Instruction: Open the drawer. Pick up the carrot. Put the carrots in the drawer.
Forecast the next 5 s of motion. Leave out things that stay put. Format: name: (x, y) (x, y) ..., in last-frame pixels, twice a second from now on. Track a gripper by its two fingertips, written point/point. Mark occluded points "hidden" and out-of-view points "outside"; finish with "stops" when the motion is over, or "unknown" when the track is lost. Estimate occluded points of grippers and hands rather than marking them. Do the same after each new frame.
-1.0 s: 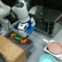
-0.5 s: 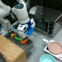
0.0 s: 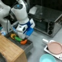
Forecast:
gray drawer: (18, 43) (18, 43) (17, 44) (17, 44) (17, 44) (17, 44) (17, 44) (15, 45) (15, 45) (15, 45) (14, 46)
orange carrot: (24, 42) (23, 43) (23, 43) (23, 44) (22, 44) (22, 44) (22, 44) (21, 45) (21, 45) (20, 45) (19, 46)
green cucumber: (19, 39) (18, 40) (18, 40) (18, 40) (18, 40) (18, 40) (17, 40) (16, 41) (16, 41) (16, 41) (15, 42)
yellow bell pepper: (13, 36) (13, 37) (13, 37) (13, 37) (13, 37) (13, 37) (12, 37) (11, 38) (11, 38) (11, 38) (10, 39)
gripper: (27, 38)/(32, 32) (27, 39)/(32, 33) (26, 40)/(31, 34) (26, 40)/(30, 34) (25, 40)/(30, 34) (25, 40)/(30, 34) (25, 40)/(30, 34) (24, 41)/(29, 35) (24, 41)/(28, 35) (23, 41)/(28, 35) (22, 42)/(27, 36)

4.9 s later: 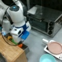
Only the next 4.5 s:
gray drawer: (14, 46) (13, 47) (13, 47) stops
orange carrot: (19, 46) (19, 46) stops
yellow bell pepper: (10, 38) (9, 39) (9, 39) stops
gripper: (22, 42)/(27, 36) (22, 42)/(27, 36) (21, 42)/(27, 36) (21, 42)/(26, 36) (21, 42)/(26, 36) (21, 42)/(26, 36) (23, 41)/(27, 35) (23, 37)/(28, 31) (22, 31)/(27, 26) (21, 29)/(26, 24)

